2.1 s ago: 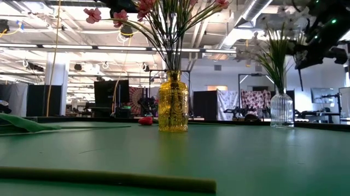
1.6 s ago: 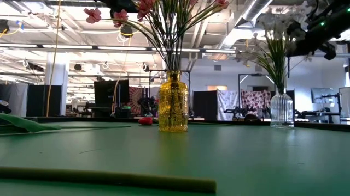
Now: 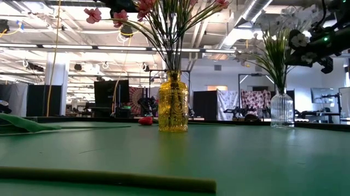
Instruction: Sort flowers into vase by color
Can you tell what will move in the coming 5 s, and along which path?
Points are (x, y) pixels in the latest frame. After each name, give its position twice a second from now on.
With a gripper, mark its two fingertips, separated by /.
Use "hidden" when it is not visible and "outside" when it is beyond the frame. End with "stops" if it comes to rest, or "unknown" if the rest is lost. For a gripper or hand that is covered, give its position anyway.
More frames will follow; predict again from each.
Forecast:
robot's left gripper: (139, 10)/(139, 10) (139, 10)/(139, 10) (139, 10)/(139, 10) (139, 10)/(139, 10) (139, 10)/(139, 10) (139, 10)/(139, 10) (140, 10)/(140, 10) (140, 10)/(140, 10) (140, 9)/(140, 9) (140, 11)/(140, 11) (146, 40)/(146, 40)
robot's right gripper: (282, 61)/(283, 62) (280, 69)/(281, 70) (276, 76)/(276, 76) (278, 81)/(279, 82) (277, 78)/(280, 80) (277, 68)/(282, 71) (283, 54)/(288, 57) (292, 37)/(296, 41) (305, 6)/(310, 10) outside outside

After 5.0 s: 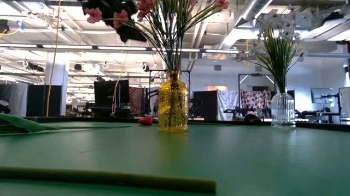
red tulip: (172, 122) (172, 122) (172, 122) (172, 122) (172, 122) (172, 122) (173, 119) (177, 92) (177, 51) (172, 21) (167, 11)
robot's left gripper: (146, 40)/(146, 40) (160, 64)/(160, 64) (173, 81)/(173, 80) (179, 95)/(181, 94) (174, 115)/(175, 115) (165, 123)/(166, 125) (163, 122)/(164, 122) (171, 93)/(171, 93) (171, 50)/(171, 50) (162, 22)/(162, 22) (158, 11)/(158, 11)

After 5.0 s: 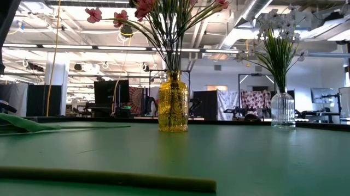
red tulip: (167, 11) (166, 9) (166, 11) (167, 14) (168, 17) (170, 18) (171, 18) (171, 18) (175, 14) (178, 11) hidden
robot's left gripper: (158, 11)/(158, 11) (160, 7)/(160, 7) (160, 7)/(160, 7) (164, 13)/(164, 13) (166, 14)/(166, 14) (170, 15)/(170, 15) (170, 15)/(170, 15) (171, 14)/(171, 14) (166, 12)/(170, 5) outside outside
robot's right gripper: outside outside (192, 9)/(193, 2) (194, 11)/(195, 5) (193, 19)/(194, 12) (193, 26)/(193, 19) (191, 23)/(191, 18) (190, 21)/(190, 19) (190, 20)/(190, 20) (199, 3)/(199, 3) outside

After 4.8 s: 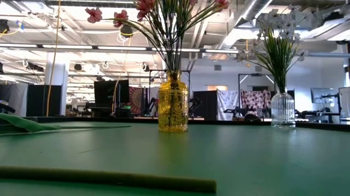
robot's left gripper: outside outside outside (138, 6)/(140, 2) (139, 5)/(141, 1) (139, 6)/(141, 1) (138, 7)/(140, 2) stops

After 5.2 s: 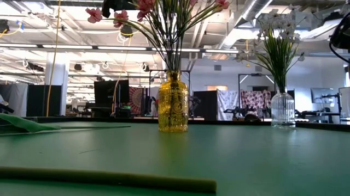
red tulip with broad leaves: (28, 125) (28, 125) (28, 125) (28, 125) (28, 125) (28, 125) (28, 125) (28, 117) (29, 74) hidden hidden
robot's left gripper: (136, 8)/(139, 4) (135, 4)/outside (102, 43)/(105, 39) (82, 84)/(85, 79) (84, 102)/(89, 97) (85, 108)/(89, 104) (78, 130)/(81, 128) (75, 130)/(75, 130) (77, 65)/(77, 65) (74, 21)/(74, 21) outside

